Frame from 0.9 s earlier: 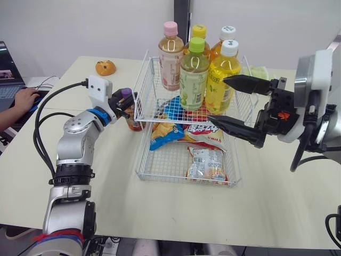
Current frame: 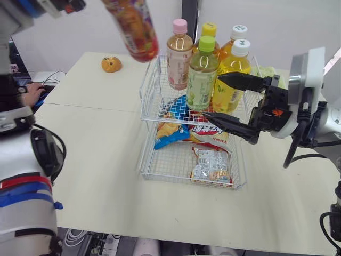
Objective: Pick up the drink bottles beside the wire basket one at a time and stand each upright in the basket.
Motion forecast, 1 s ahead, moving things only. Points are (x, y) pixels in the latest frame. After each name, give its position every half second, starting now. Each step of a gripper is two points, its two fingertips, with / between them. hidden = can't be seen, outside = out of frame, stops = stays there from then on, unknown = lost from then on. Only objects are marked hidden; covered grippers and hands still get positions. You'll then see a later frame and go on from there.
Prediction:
red drink bottle with purple cap: (129, 19) (158, 55) (171, 69)
left gripper: outside (182, 46)/(169, 33) (182, 44)/(168, 24)

